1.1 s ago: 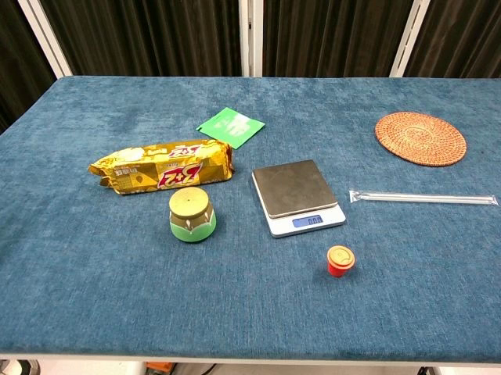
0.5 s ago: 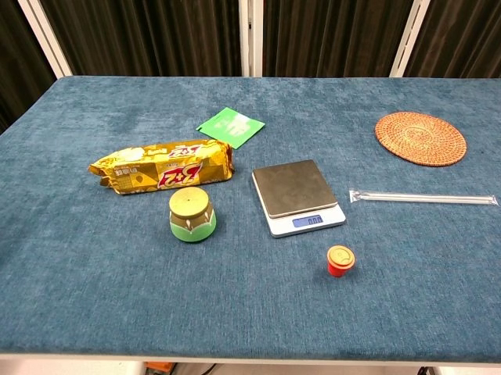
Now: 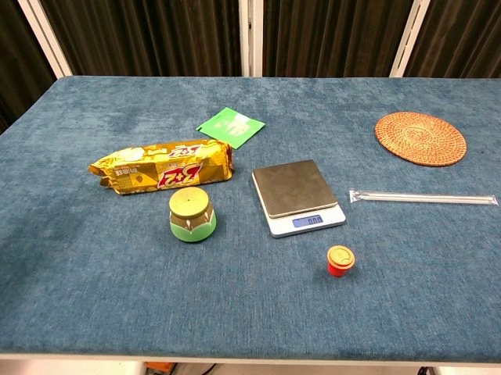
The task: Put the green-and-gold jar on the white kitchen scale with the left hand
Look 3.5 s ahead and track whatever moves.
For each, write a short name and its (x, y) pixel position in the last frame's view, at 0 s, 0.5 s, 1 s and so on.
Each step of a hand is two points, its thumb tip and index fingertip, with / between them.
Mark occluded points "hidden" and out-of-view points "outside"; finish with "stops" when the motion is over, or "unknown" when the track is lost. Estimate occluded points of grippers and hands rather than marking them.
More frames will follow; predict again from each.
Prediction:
green-and-gold jar: (193, 215) (193, 215) (193, 215) (189, 217) (215, 204) (269, 177) (293, 171) (293, 183)
left robot hand: outside (61, 218)/(115, 117) (160, 252)/(215, 175) (177, 250)/(216, 195) (211, 229)/(238, 190) (266, 202)/(294, 162) (282, 194)/(314, 159) (288, 197)/(337, 129)

